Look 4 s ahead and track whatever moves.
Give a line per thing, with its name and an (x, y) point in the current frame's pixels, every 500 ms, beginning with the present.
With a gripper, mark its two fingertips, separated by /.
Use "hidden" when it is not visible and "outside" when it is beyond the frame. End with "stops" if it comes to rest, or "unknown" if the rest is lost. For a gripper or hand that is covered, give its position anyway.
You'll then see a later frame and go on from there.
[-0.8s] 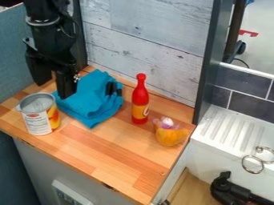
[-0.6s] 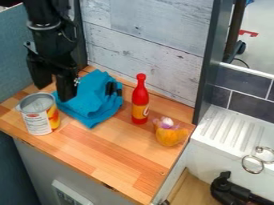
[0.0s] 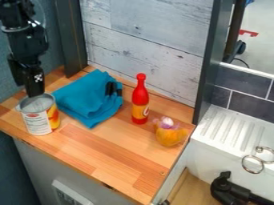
tin can with white and orange label: (40, 114) (40, 114) (40, 114) (40, 114) (42, 116) (74, 134) (97, 146) (104, 148) (104, 148)
black robot gripper: (22, 85)/(35, 95) (18, 89)/(30, 99) (12, 90)/(27, 99) (14, 101)/(29, 107) (15, 111)/(33, 113) (49, 132)/(68, 132) (72, 140)/(92, 140) (74, 120)/(92, 121) (61, 85)/(78, 89)

